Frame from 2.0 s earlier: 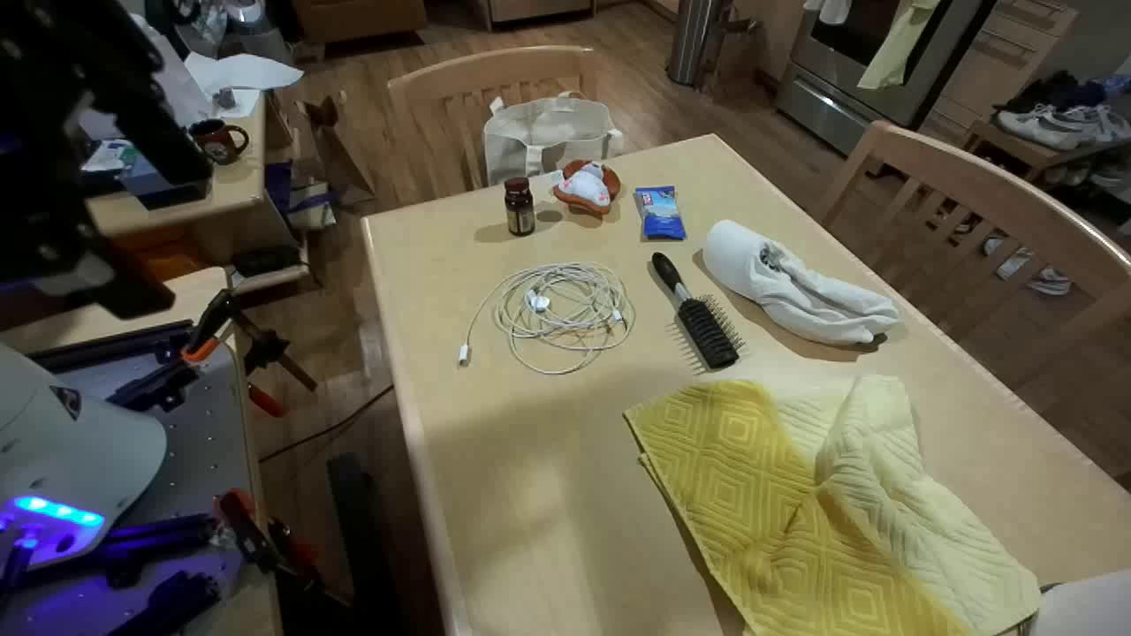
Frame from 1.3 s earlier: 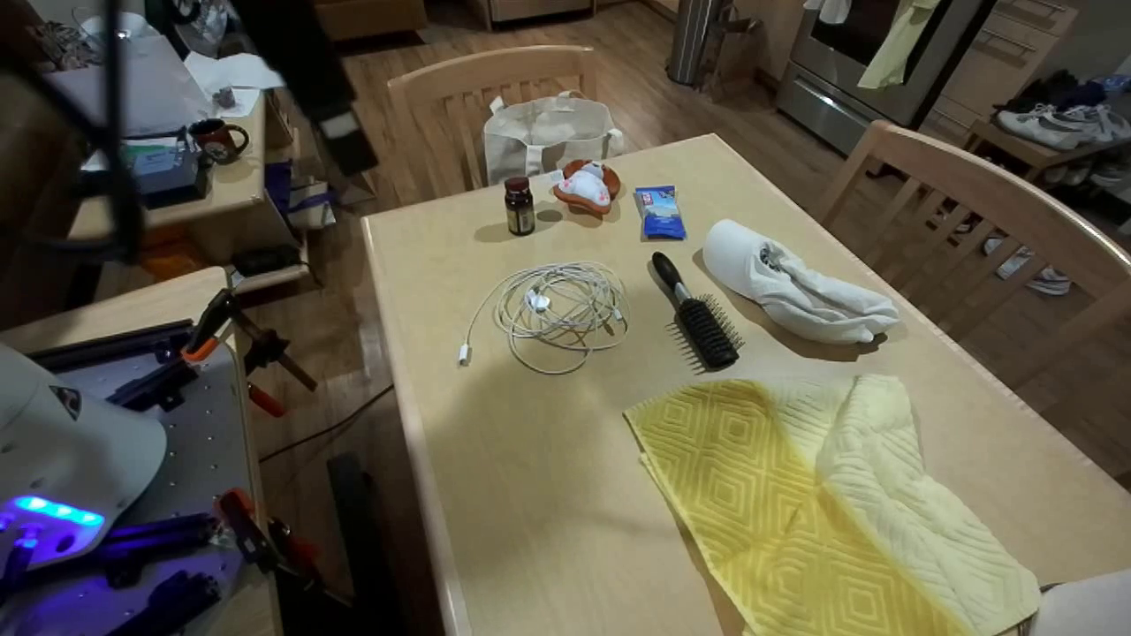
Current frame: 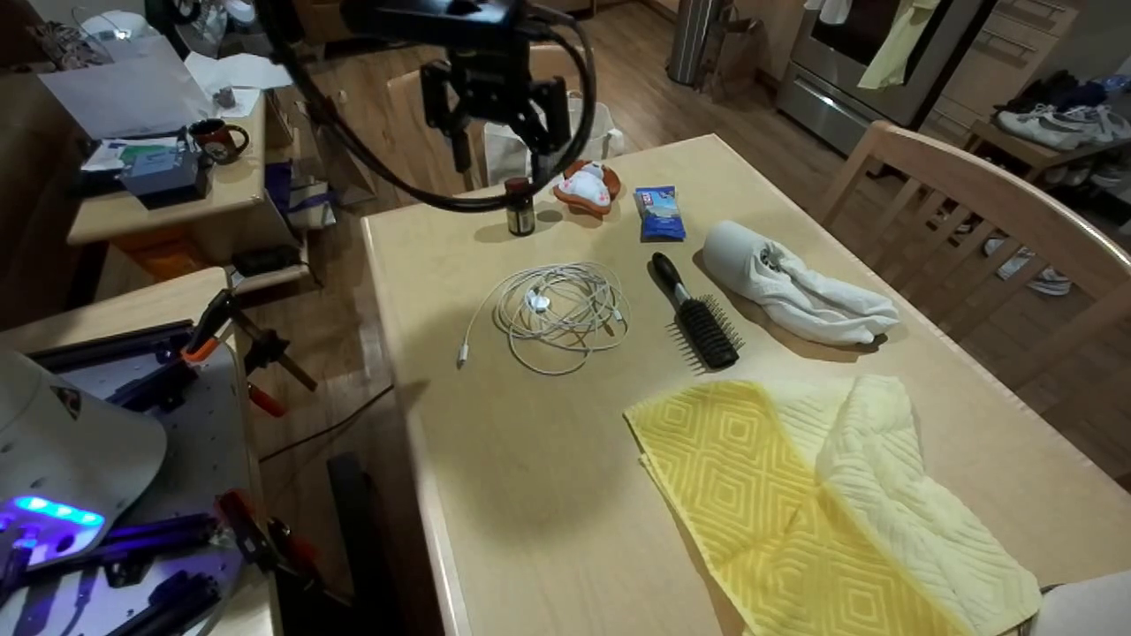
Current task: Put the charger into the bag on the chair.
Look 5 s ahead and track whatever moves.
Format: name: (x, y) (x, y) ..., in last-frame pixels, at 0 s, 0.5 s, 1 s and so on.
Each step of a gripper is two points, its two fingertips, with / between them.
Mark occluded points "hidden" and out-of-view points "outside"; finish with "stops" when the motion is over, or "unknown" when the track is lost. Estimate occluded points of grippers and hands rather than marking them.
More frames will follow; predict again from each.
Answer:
white charger with cable: (555, 313) (555, 313) (555, 313) (555, 313) (557, 316) (561, 314) (567, 311) (570, 298) stops
gripper: (538, 186)/(469, 172) (560, 196)/(492, 182) (553, 271)/(496, 253) (565, 295)/(513, 278) (559, 303)/(519, 289) (546, 295)/(532, 290) (539, 290)/(535, 288) (562, 247)/(557, 246) (579, 188)/(575, 187) (580, 130)/(575, 131) (579, 135)/(573, 135)

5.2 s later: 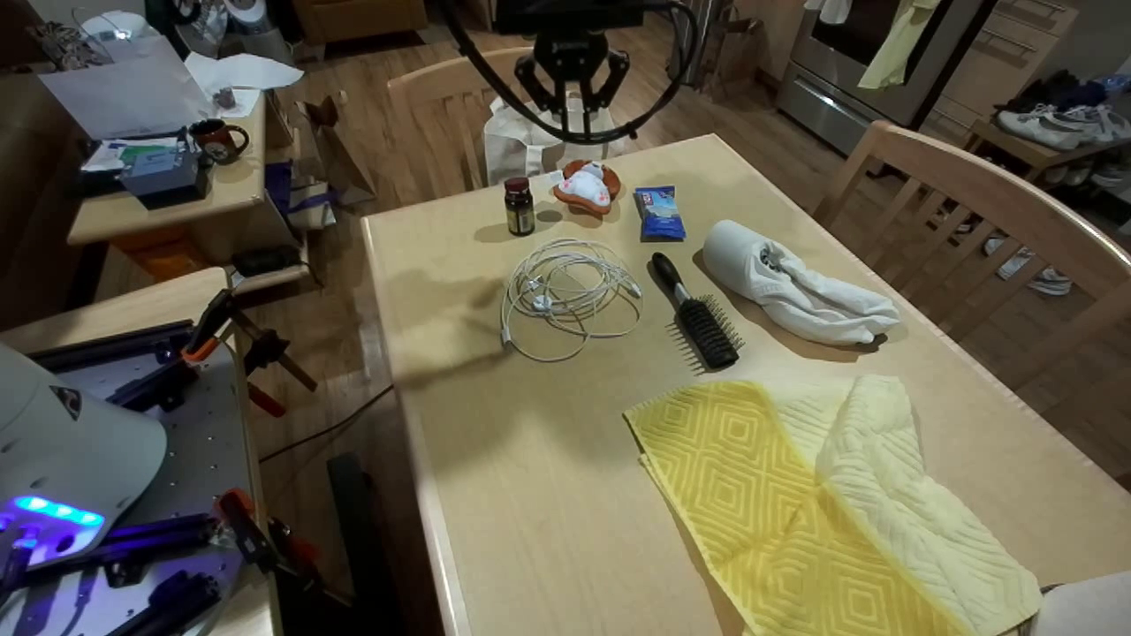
white charger with cable: (569, 297) (569, 297) (569, 297) (569, 297) (567, 298) (573, 286) (586, 265) (598, 244) (606, 229) stops
gripper: (586, 138)/(569, 138) (597, 176)/(549, 178) (588, 232)/(531, 231) (560, 269)/(507, 260) (542, 280)/(496, 264) (548, 274)/(525, 267) (552, 265)/(549, 265) (584, 214)/(580, 213) (627, 111)/(622, 112) (640, 71)/(625, 76) (616, 135)/(574, 143)

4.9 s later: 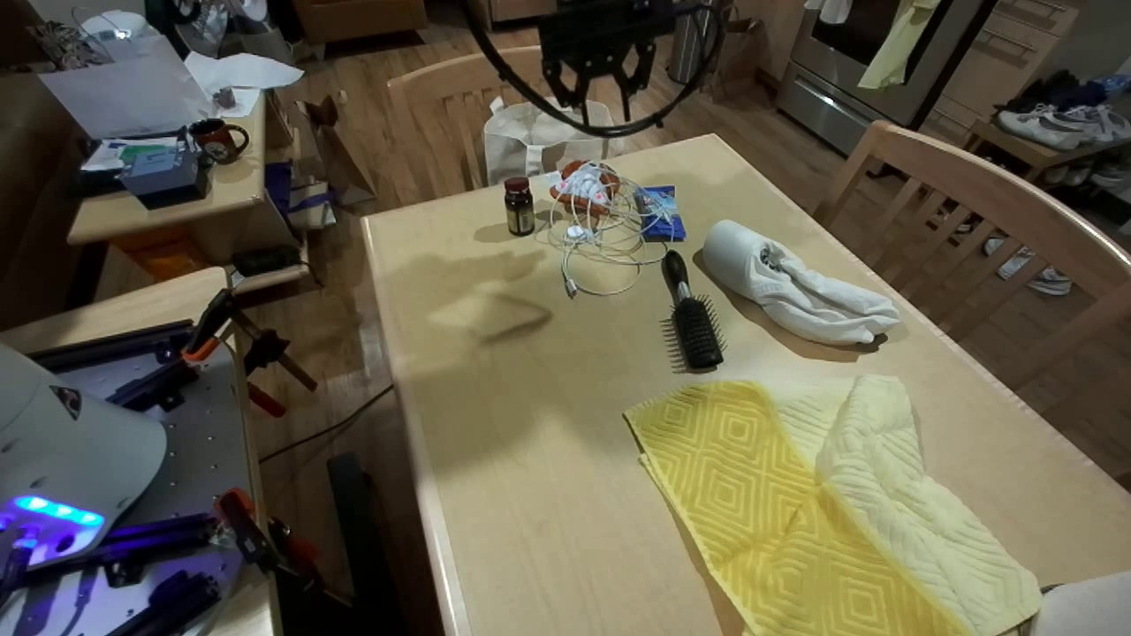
white charger with cable: (606, 228) (606, 228) (606, 228) (606, 228) (609, 230) (612, 229) (615, 226) (619, 207) (602, 166) (607, 121) (602, 89)
gripper: (624, 119)/(588, 127) (598, 174)/(546, 187) (580, 222)/(531, 234) (580, 231)/(533, 244) (578, 234)/(552, 242) (572, 238)/(569, 239) (589, 209)/(585, 210) (618, 136)/(614, 138) (617, 45)/(613, 47) outside outside

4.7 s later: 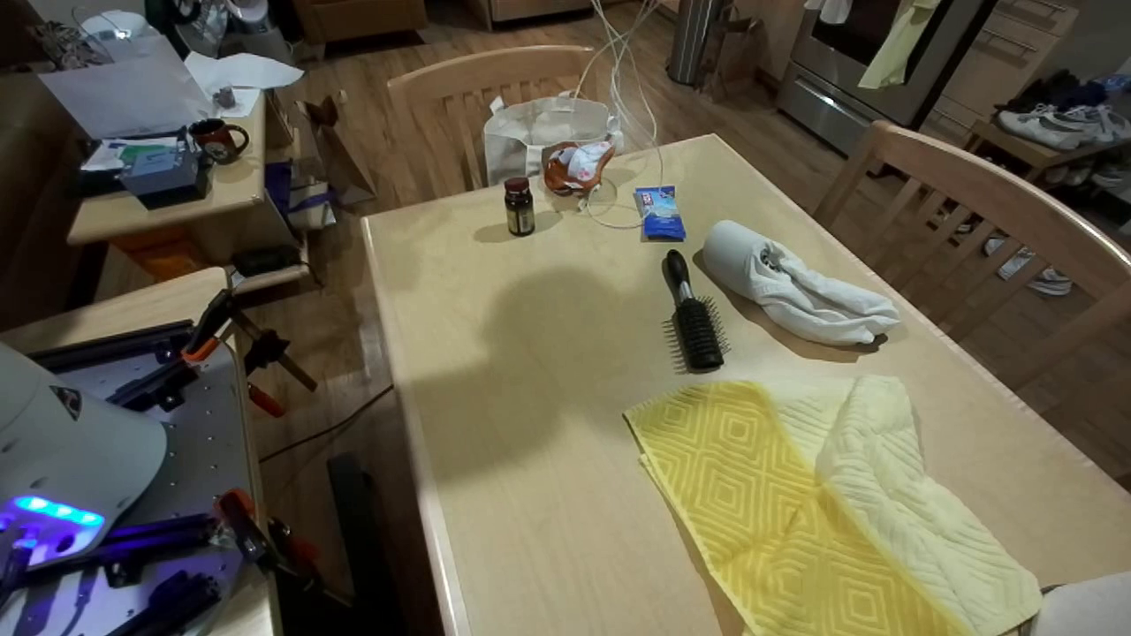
white charger with cable: (611, 106) (597, 80) (583, 54) (562, 31) (540, 13) (528, 10) (517, 7) (506, 10) (500, 23) (520, 46) (529, 68)

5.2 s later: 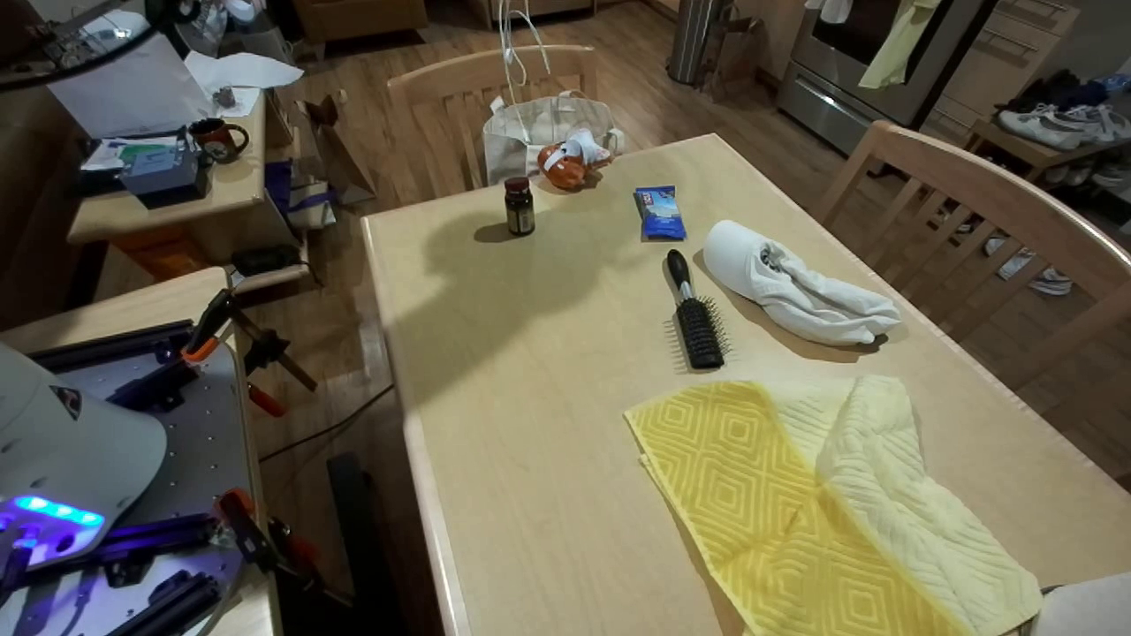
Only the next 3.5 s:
white charger with cable: (525, 74) (526, 82) (537, 97) (552, 114) (553, 130) (552, 138) stops
gripper: outside outside outside (559, 29)/(559, 31) (544, 53)/(544, 55) (512, 63)/(513, 68) (526, 50)/(526, 66) (586, 41)/(569, 62)

